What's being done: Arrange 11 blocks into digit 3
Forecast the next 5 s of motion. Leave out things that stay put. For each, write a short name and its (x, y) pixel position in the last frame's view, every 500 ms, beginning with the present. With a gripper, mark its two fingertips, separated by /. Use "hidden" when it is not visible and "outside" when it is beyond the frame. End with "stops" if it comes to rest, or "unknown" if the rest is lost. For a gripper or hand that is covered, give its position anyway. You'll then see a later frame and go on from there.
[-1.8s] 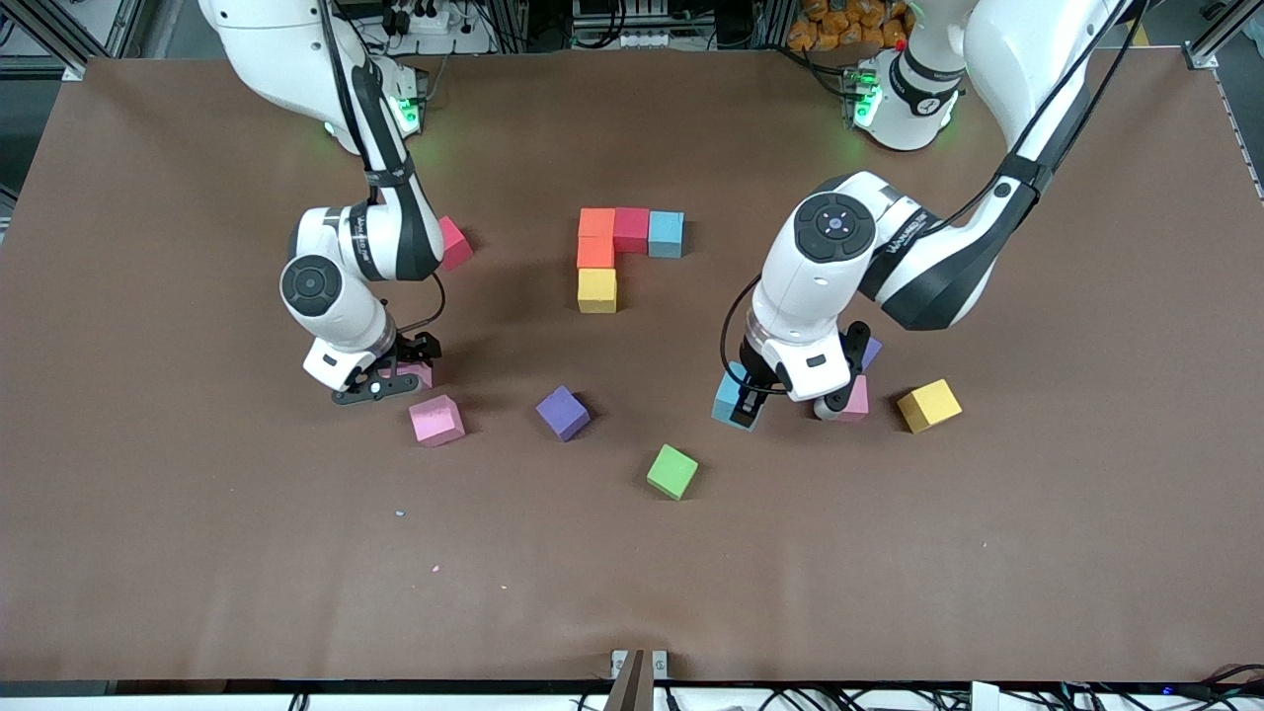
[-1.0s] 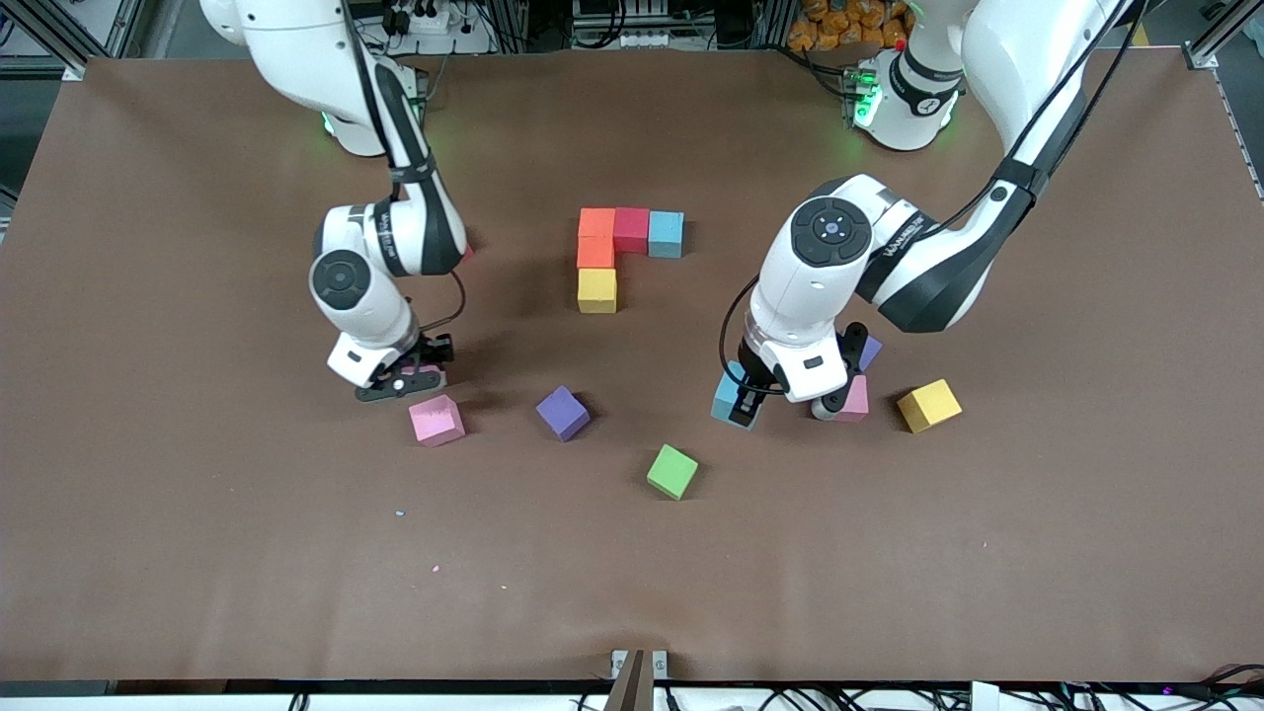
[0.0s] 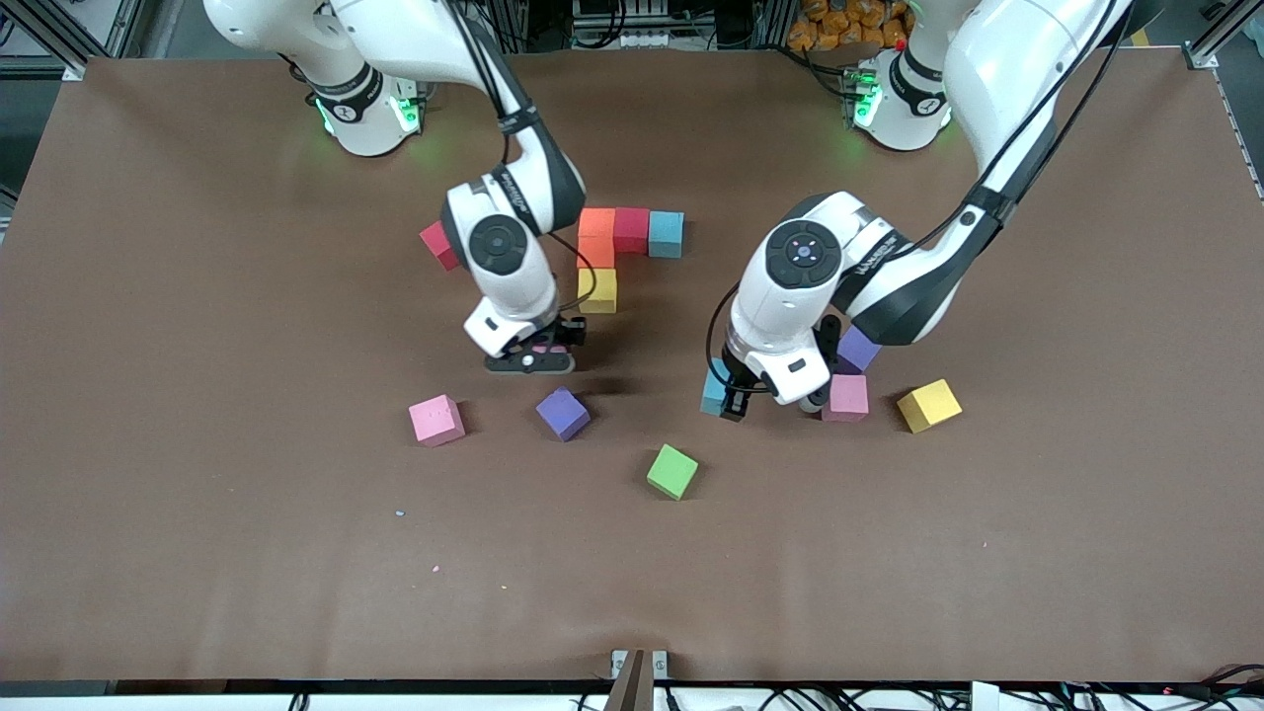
pink block: (547, 348) (565, 340) (584, 332) (594, 327) stops
light blue block: (723, 389) (718, 379) (714, 369) (710, 363) (707, 361) (704, 358) (699, 351) (692, 343) (685, 338) (670, 325) (655, 310)
robot's left gripper: (728, 410)/(736, 375) (718, 390)/(721, 355) (718, 381)/(719, 347) (718, 380)/(719, 346) (716, 377)/(717, 344) (712, 377)/(712, 343) (708, 368)/(706, 336) (700, 360)/(699, 327) (692, 352)/(691, 320) (682, 341)/(681, 310) (659, 322)/(657, 291)
robot's right gripper: (534, 349)/(565, 348) (571, 333)/(602, 331) (579, 327)/(610, 325) (581, 330)/(611, 328) (582, 328)/(612, 327) (582, 329)/(612, 327) (580, 330)/(611, 328) (571, 331)/(615, 329) (558, 345)/(611, 344) (518, 391)/(573, 378) (511, 397)/(561, 371)

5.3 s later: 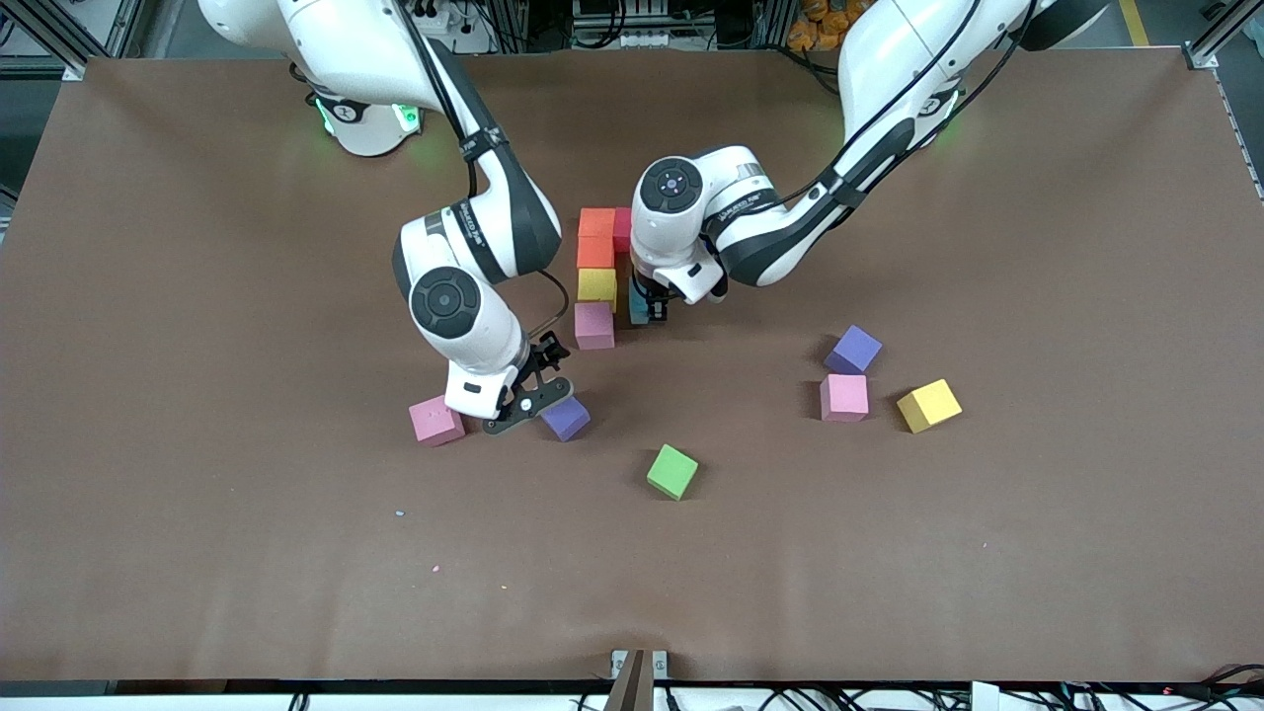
purple block: (563, 413) (563, 413) (563, 413) (563, 413) (563, 413) (563, 413) (563, 413) (555, 421) (528, 443) (516, 454) (564, 424)
robot's left gripper: (654, 317)/(653, 286) (646, 311)/(646, 281) (642, 311)/(642, 281) (640, 311)/(641, 281) (639, 312)/(640, 283) (638, 311)/(639, 282) (636, 310)/(636, 281) (635, 310)/(636, 281) (635, 320)/(636, 274) (633, 308)/(636, 260) (716, 323)/(726, 270)
robot's right gripper: (502, 394)/(553, 367) (500, 416)/(549, 386) (502, 441)/(551, 410) (526, 431)/(572, 398) (554, 432)/(596, 398) (546, 437)/(587, 403) (544, 434)/(580, 405) (540, 443)/(565, 423) (489, 471)/(518, 453) (499, 463)/(531, 451) (553, 425)/(585, 419)

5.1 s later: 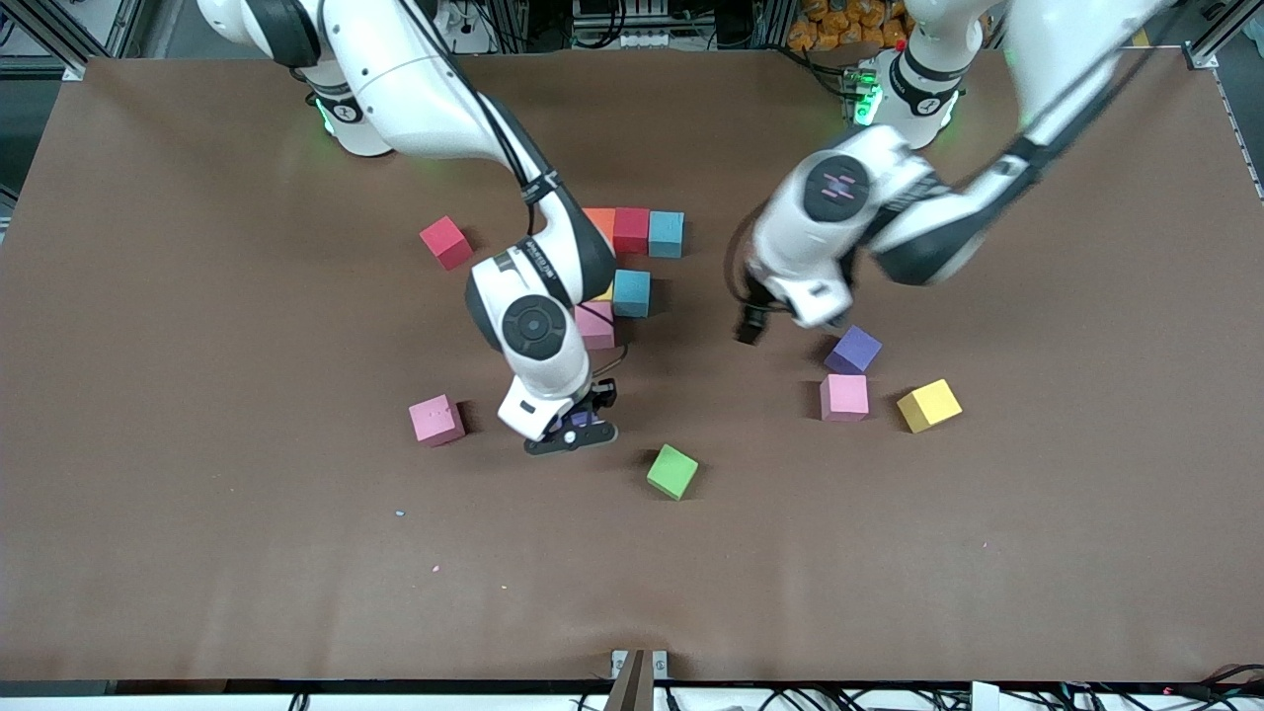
purple block: (575, 417) (591, 396) (593, 382) (594, 370) stops
pink block: (845, 397) (845, 397) (845, 397) (845, 397) (845, 397) (845, 397) (845, 397) (845, 397) (839, 397) (779, 386) (765, 376)
robot's left gripper: (745, 332)/(757, 279) (851, 365)/(878, 316) (877, 384)/(919, 346) (851, 381)/(904, 362) (841, 381)/(898, 377) (836, 391)/(892, 390) (829, 398)/(883, 397) (831, 404)/(875, 403) (826, 405)/(856, 401) (767, 395)/(793, 381) (763, 389)/(782, 365)
robot's right gripper: (559, 418)/(591, 412) (576, 400)/(606, 395) (583, 386)/(613, 381) (577, 377)/(607, 372) (578, 373)/(607, 369) (578, 372)/(608, 369) (569, 371)/(619, 365) (542, 380)/(598, 377) (451, 418)/(509, 423) (359, 432)/(423, 430) (366, 421)/(431, 410)

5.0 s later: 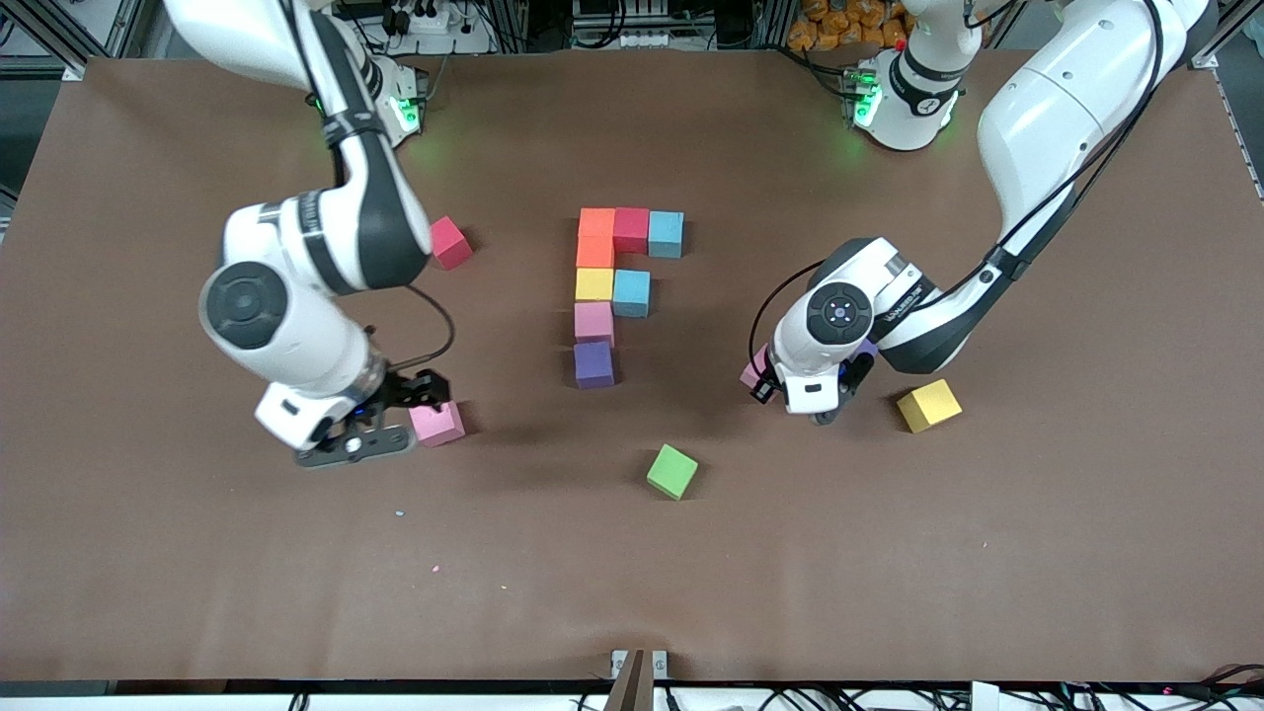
pink block: (764, 375) (755, 365) (717, 341) (705, 326) (694, 316) (682, 308) (675, 304) stops
robot's left gripper: (763, 388)/(782, 365) (761, 383)/(765, 353) (723, 356)/(722, 326) (708, 338)/(707, 309) (701, 332)/(702, 304) (687, 323)/(688, 296) (678, 320)/(680, 293) stops
robot's right gripper: (368, 420)/(433, 408) (395, 372)/(461, 354) (348, 338)/(417, 319) (212, 337)/(290, 326) (91, 281)/(174, 272) (83, 278)/(165, 270) (107, 263)/(185, 248) (108, 242)/(185, 226) (87, 246)/(168, 231) (54, 254)/(144, 242) (28, 243)/(122, 232)

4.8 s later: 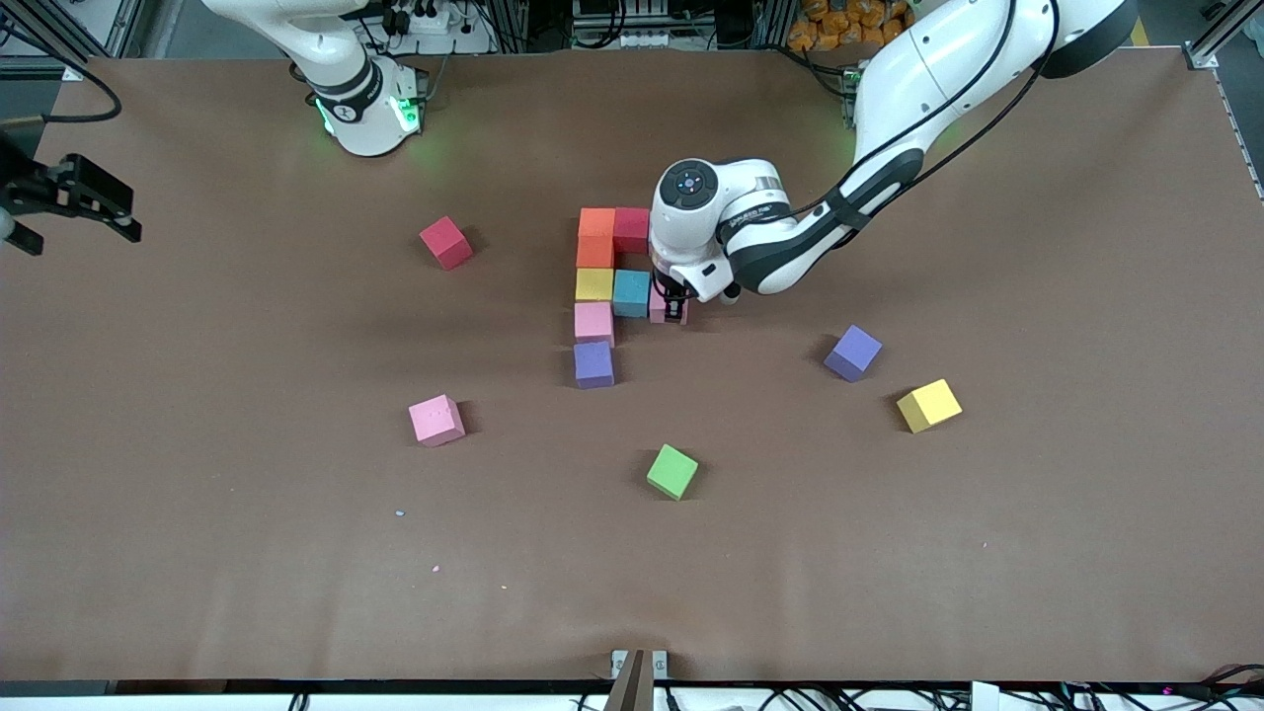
robot's left gripper: (672, 316)/(674, 289) (672, 316)/(674, 289) (671, 315)/(673, 288) (669, 315)/(671, 283) (666, 317)/(669, 272) (665, 320)/(669, 274) (706, 343)/(706, 294) (780, 363)/(789, 314) (838, 358)/(864, 313) (839, 356)/(867, 313) (852, 368)/(879, 327)
robot's right gripper: (44, 247)/(136, 235) (9, 240)/(105, 231) (10, 239)/(105, 231) outside/(89, 235) outside/(76, 237) outside/(89, 239) (22, 266)/(119, 256) outside/(87, 261) (1, 268)/(97, 261) (42, 251)/(127, 246) (51, 250)/(134, 246)

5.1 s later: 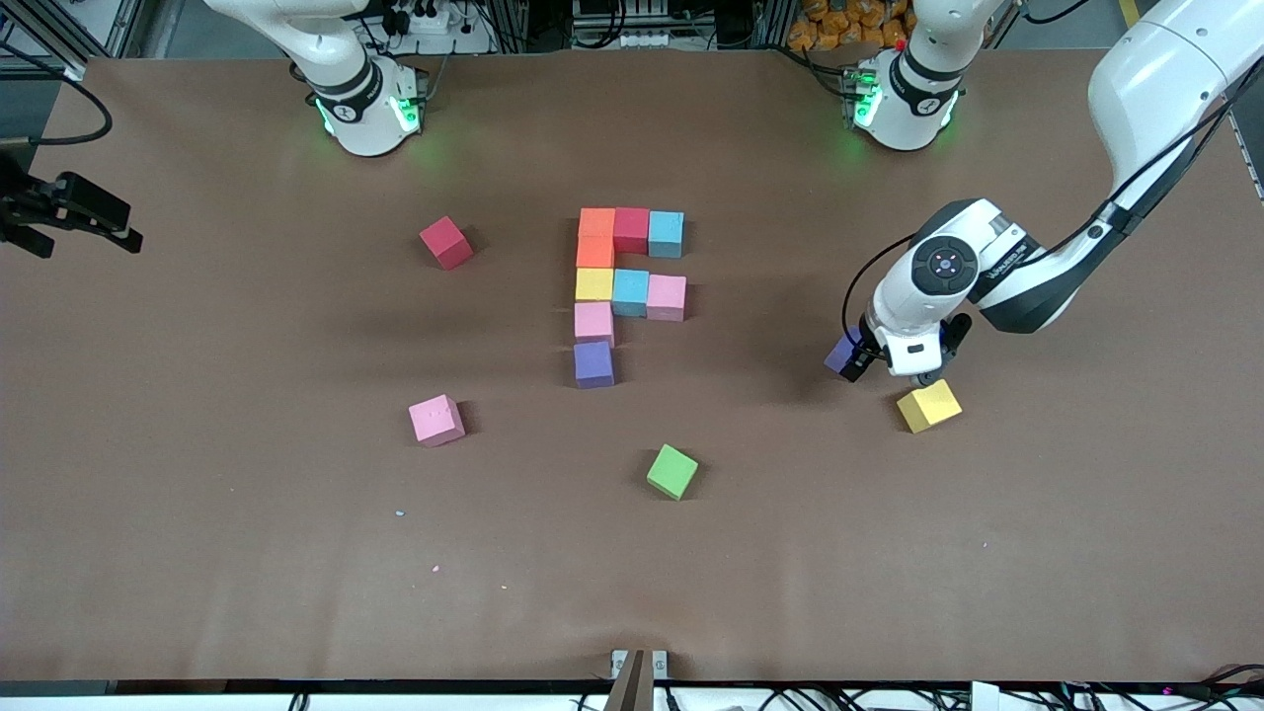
purple block: (853, 352) (843, 357) (832, 362) (774, 365) (703, 367) (677, 374) (664, 373) (652, 369) (642, 367) (631, 364) (628, 363)
robot's left gripper: (852, 370)/(879, 328) (840, 370)/(863, 333) (829, 370)/(842, 344) (765, 383)/(776, 354) (683, 381)/(690, 350) (671, 392)/(673, 361) (655, 389)/(654, 359) (643, 390)/(641, 360) (632, 387)/(629, 358) (624, 381)/(623, 352) (623, 379)/(621, 350)
robot's right gripper: (54, 250)/(137, 246) (56, 249)/(138, 246) (67, 241)/(146, 238) (26, 233)/(113, 232) (17, 234)/(104, 235) (18, 235)/(106, 235) (20, 234)/(107, 234) (23, 234)/(110, 234) stops

